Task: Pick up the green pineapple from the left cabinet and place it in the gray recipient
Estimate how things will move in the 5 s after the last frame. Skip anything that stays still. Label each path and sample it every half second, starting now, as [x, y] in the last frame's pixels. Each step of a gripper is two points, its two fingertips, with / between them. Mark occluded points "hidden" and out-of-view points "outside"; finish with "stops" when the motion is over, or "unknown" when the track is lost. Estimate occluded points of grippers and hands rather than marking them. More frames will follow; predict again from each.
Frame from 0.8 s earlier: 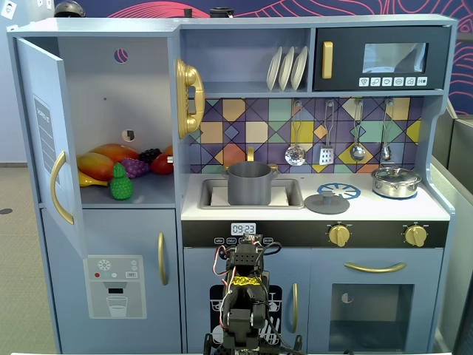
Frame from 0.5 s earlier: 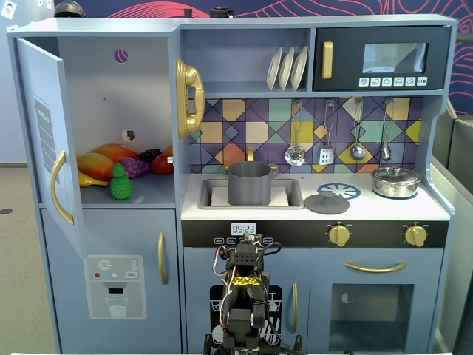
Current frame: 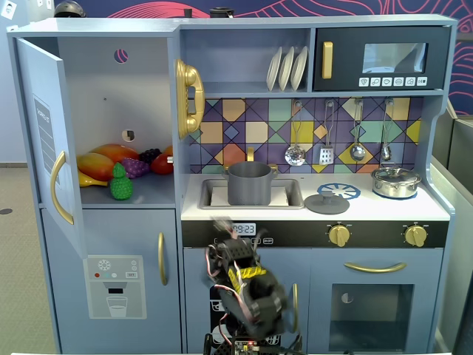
green toy pineapple: [121, 183] [121, 183] [121, 183] [121, 183] [122, 179] [133, 172] [190, 149] hidden hidden hidden [250, 183]
black robot gripper: [213, 218]/[220, 219] [141, 198]/[165, 192] [115, 193]/[142, 183] [108, 191]/[135, 181] [108, 187]/[134, 178] [121, 180]/[144, 171] [181, 161]/[200, 155] [218, 155]/[235, 151] [239, 157]/[257, 156] [242, 184]/[255, 183] [245, 211]/[252, 211]

